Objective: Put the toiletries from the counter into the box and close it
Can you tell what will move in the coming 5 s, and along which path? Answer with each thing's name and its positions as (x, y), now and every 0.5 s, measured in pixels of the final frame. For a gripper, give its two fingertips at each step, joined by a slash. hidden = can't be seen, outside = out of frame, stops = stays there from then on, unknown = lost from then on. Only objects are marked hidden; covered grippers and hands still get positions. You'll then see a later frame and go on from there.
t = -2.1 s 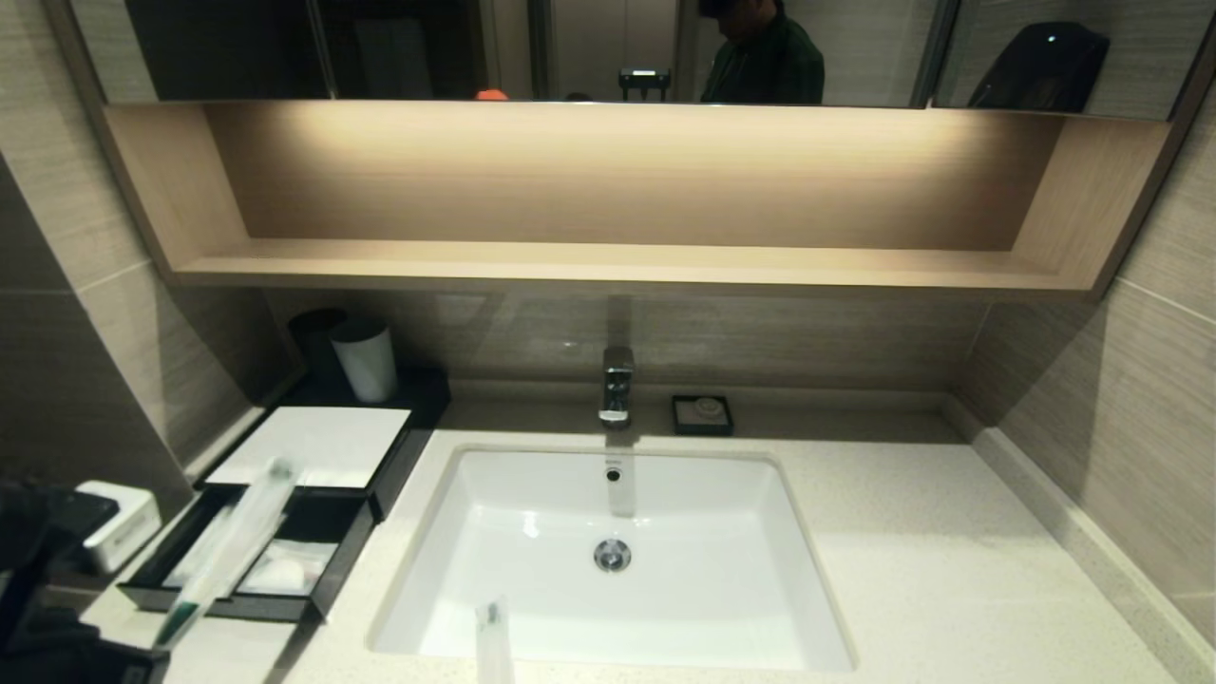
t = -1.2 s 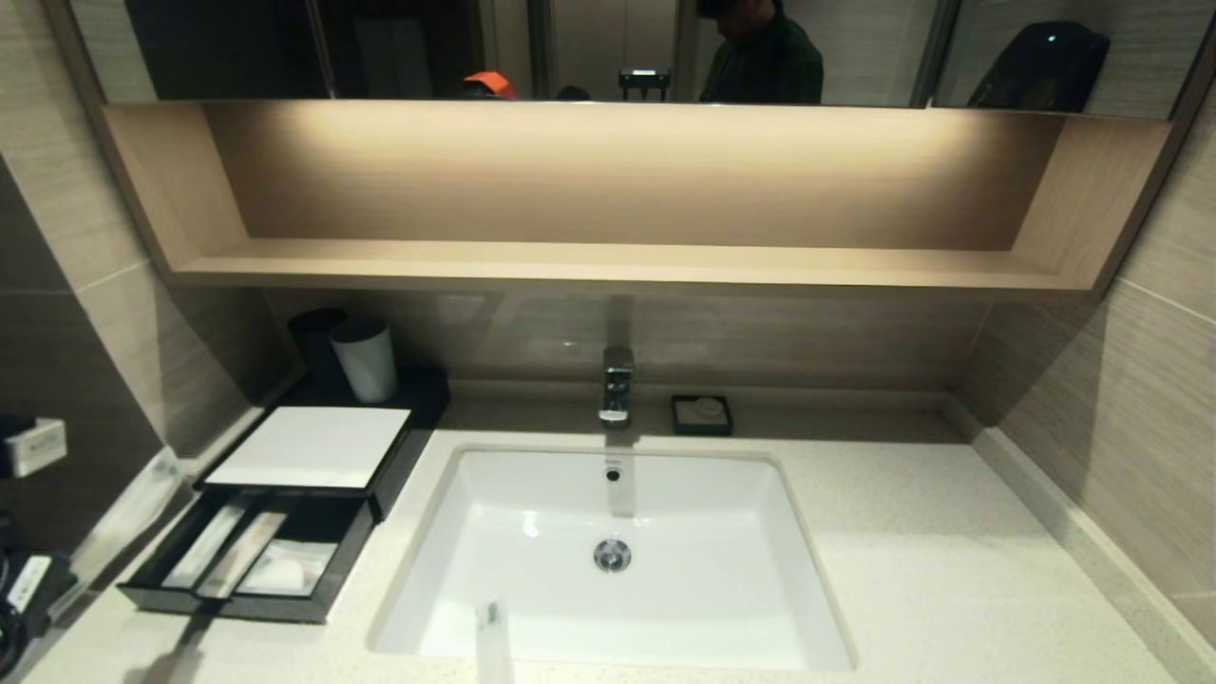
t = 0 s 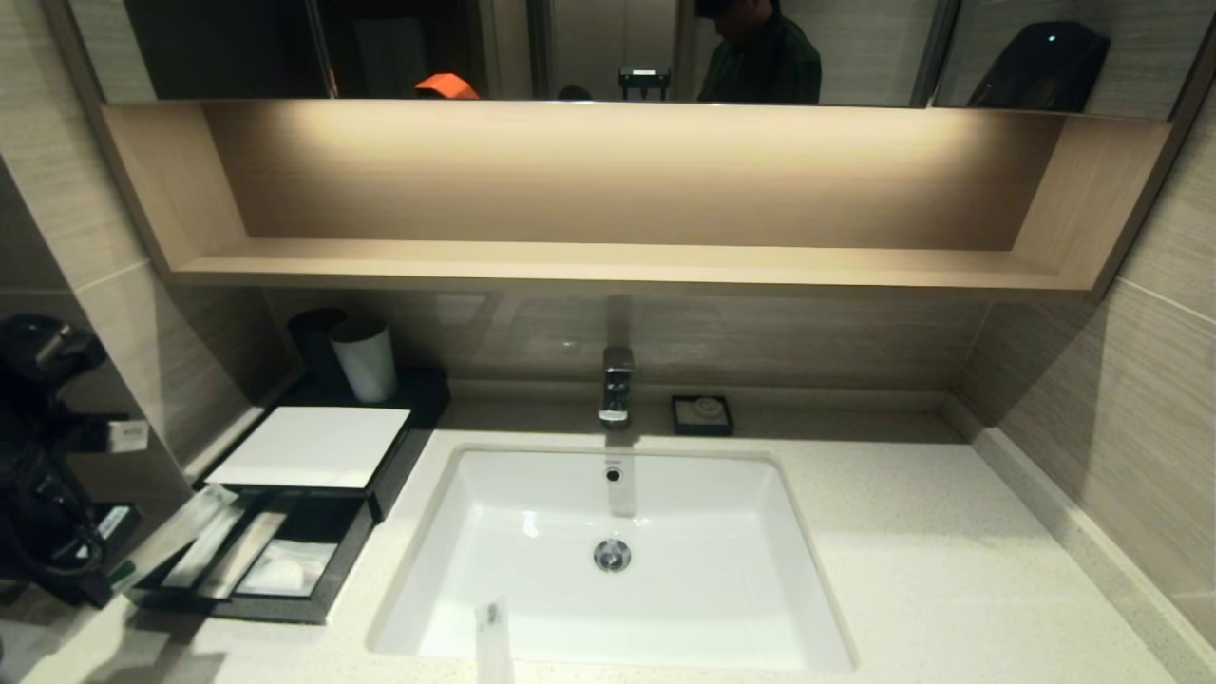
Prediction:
wrapped toiletry packet with green label: (152, 551) (166, 556) (172, 566) (171, 568) (169, 568) (173, 560) (177, 551) (182, 542) (194, 539) (206, 536) (213, 538)
robot's left gripper: (116, 604)/(120, 604) (144, 593)/(147, 593) (149, 599)/(152, 599) (158, 596)/(161, 596) (173, 584)/(176, 584) (186, 569)/(189, 569) (197, 561)/(200, 560) (206, 552)/(209, 552) (222, 541)/(225, 541) (228, 534)/(230, 534) (235, 523)/(237, 523)

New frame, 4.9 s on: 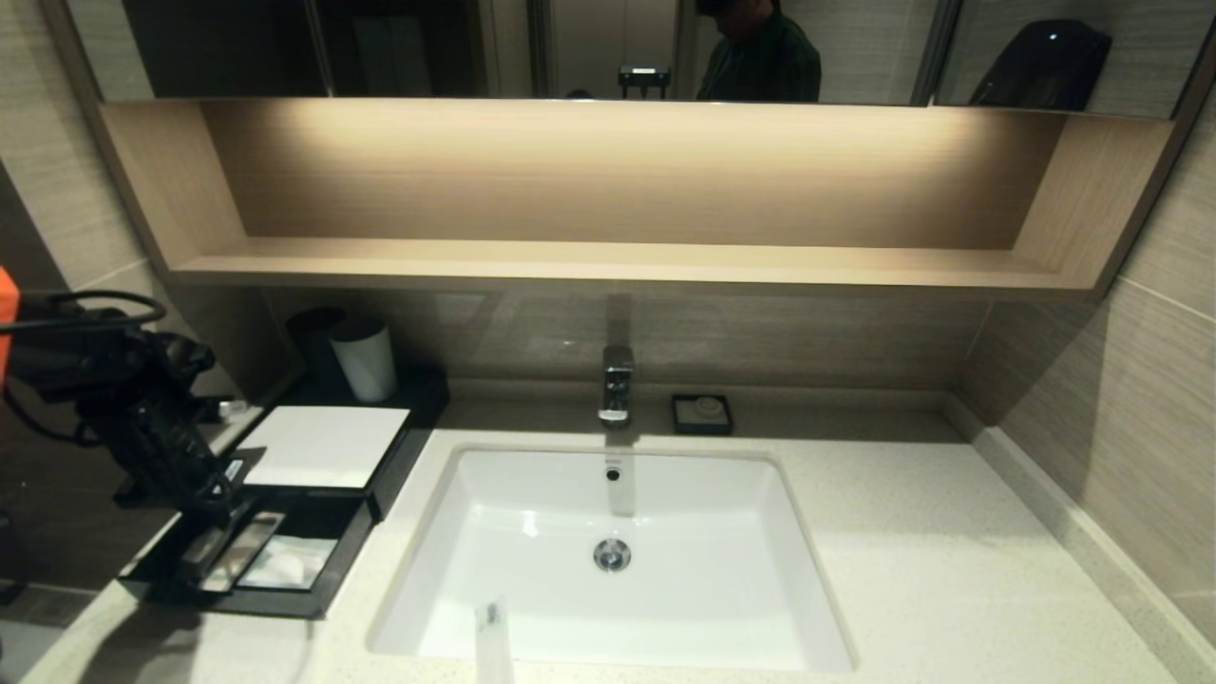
robot's left gripper: (235, 525)/(237, 525) (216, 517)/(256, 515) (191, 503)/(263, 500) (159, 497)/(249, 493) (231, 522)/(244, 521) (304, 582)/(307, 581) (314, 677)/(317, 677) outside outside outside outside

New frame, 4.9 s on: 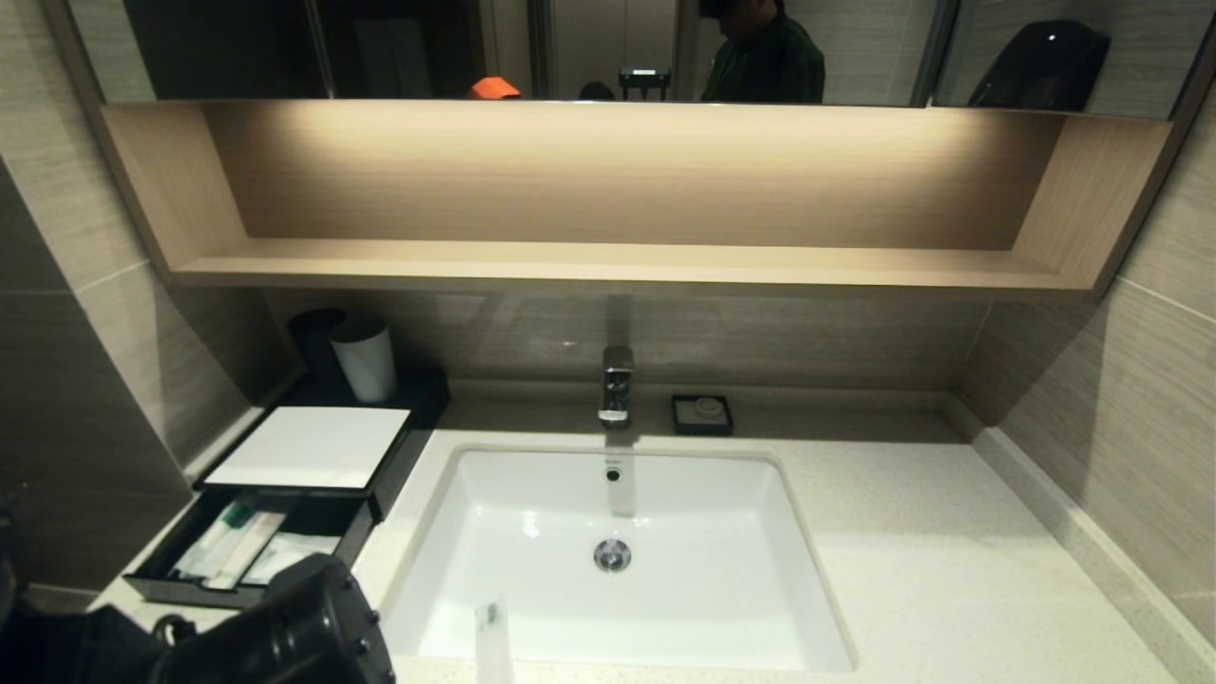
robot's left gripper: outside outside outside outside outside (433, 645)/(437, 644) (468, 590)/(471, 588) (494, 569)/(496, 567) (496, 601)/(499, 599) (500, 608)/(502, 607) (503, 614)/(506, 612)

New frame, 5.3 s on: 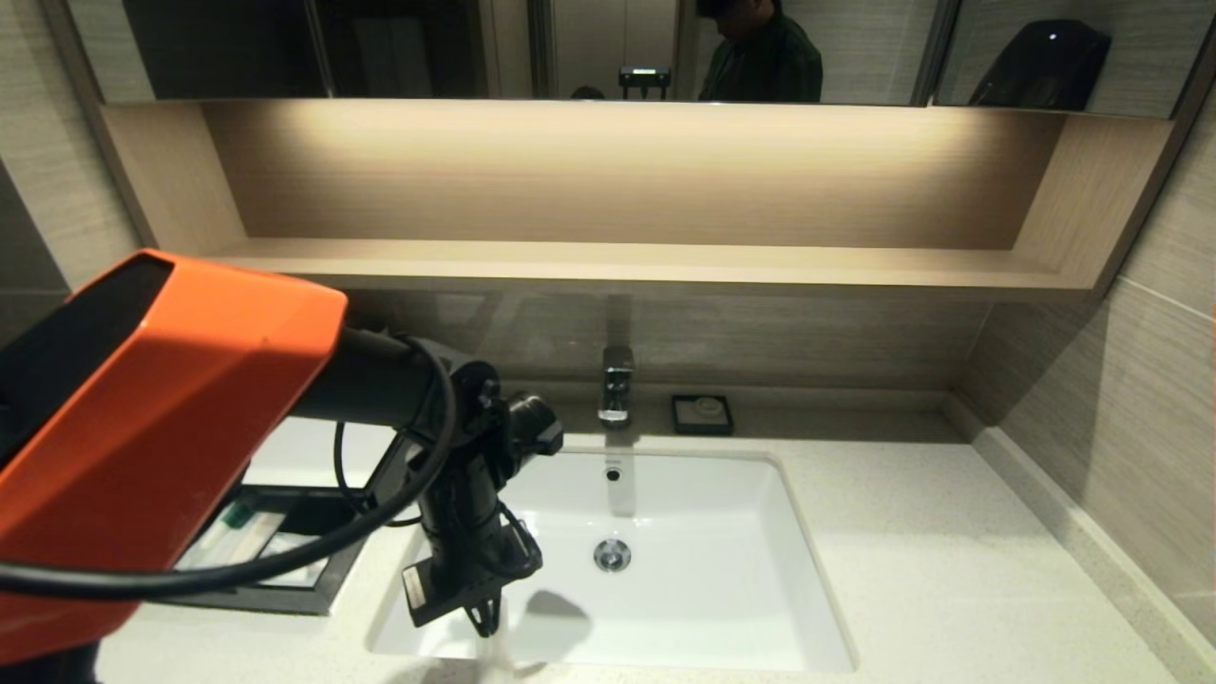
robot's left gripper: (504, 620)/(506, 618) (477, 638)/(532, 610) (463, 650)/(545, 610) (456, 658)/(548, 616) (456, 660)/(552, 618) (460, 657)/(555, 615) (461, 658)/(556, 616) (463, 657)/(557, 615) (462, 658)/(557, 615) (489, 646)/(533, 626) (511, 636)/(513, 635)

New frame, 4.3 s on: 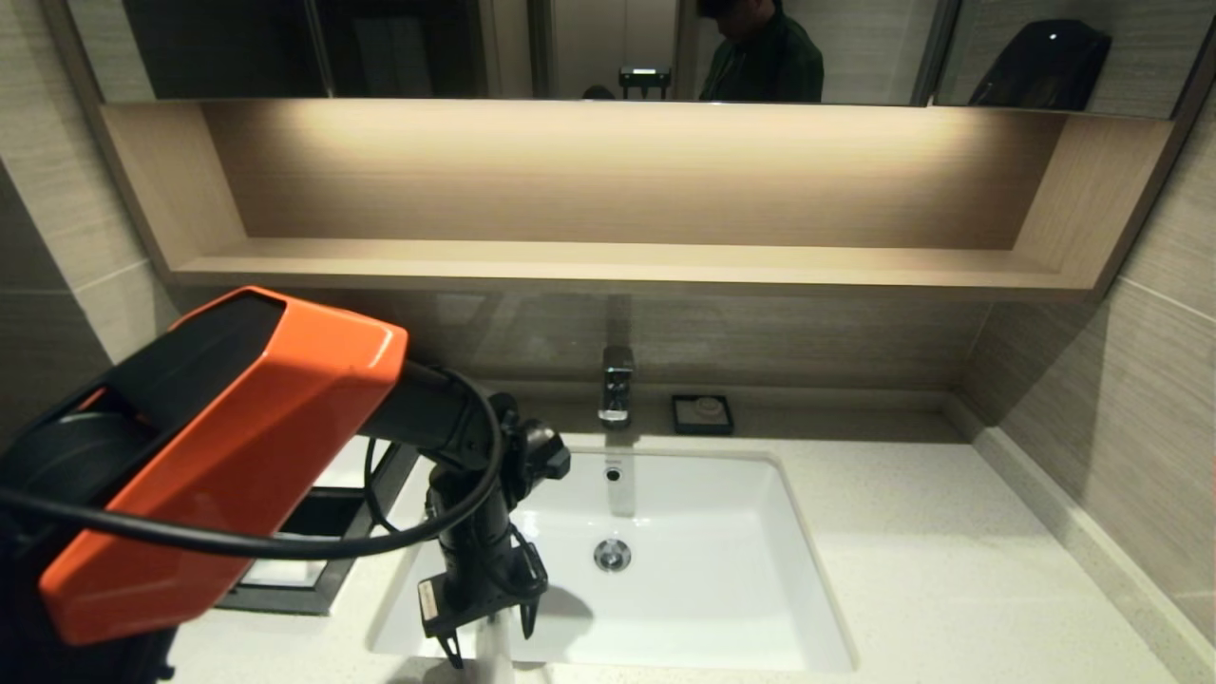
wrapped toiletry packet with green label: (494, 661) (495, 665) (496, 669) (494, 667) (465, 654) (382, 625) (279, 608) (175, 592) (160, 585) (178, 579) (205, 571)
robot's left gripper: (480, 650)/(541, 622) (511, 636)/(513, 635) (508, 635)/(510, 634) (503, 615)/(505, 614) (467, 586)/(470, 585) (388, 545)/(391, 544) (261, 511)/(264, 510) (182, 507)/(185, 507) (189, 504)/(192, 503) (203, 494)/(206, 494) (225, 490)/(228, 490)

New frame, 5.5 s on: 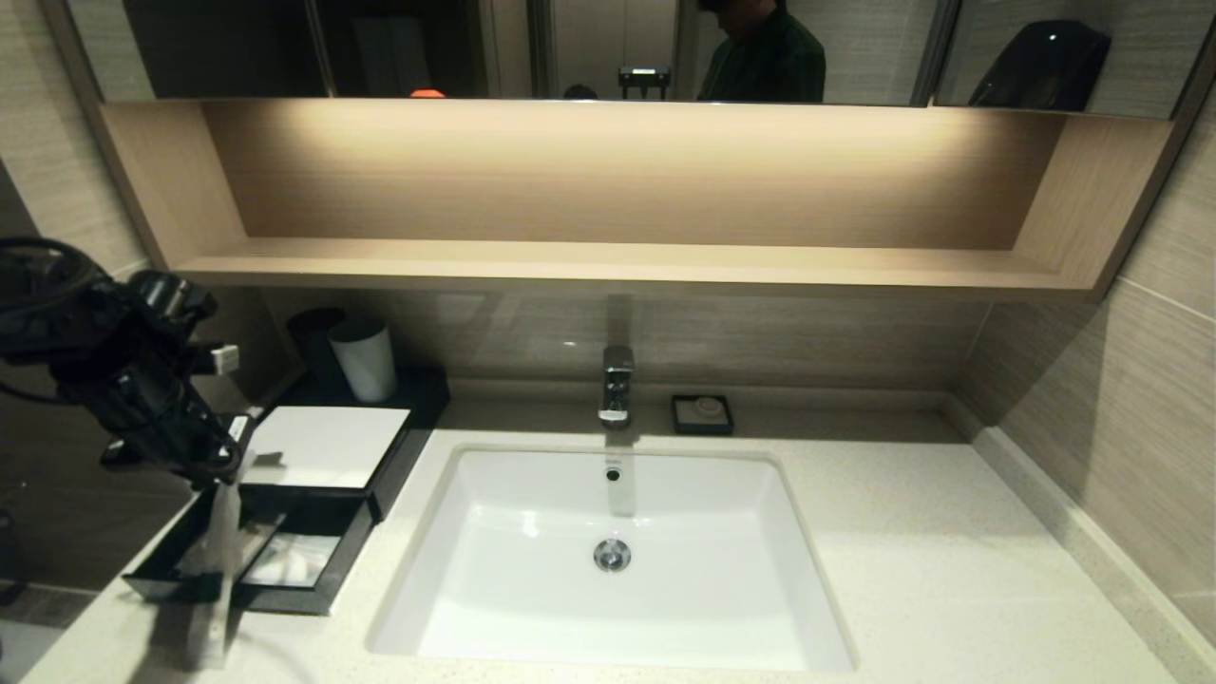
robot's left gripper: (227, 482)/(244, 482) (201, 484)/(271, 480) (162, 517)/(260, 510) (151, 612)/(264, 595) (198, 615)/(229, 609) (210, 630)/(213, 629) (217, 616)/(220, 616) (188, 627)/(248, 612) (173, 651)/(267, 627) (185, 639)/(286, 612) (188, 636)/(291, 608)

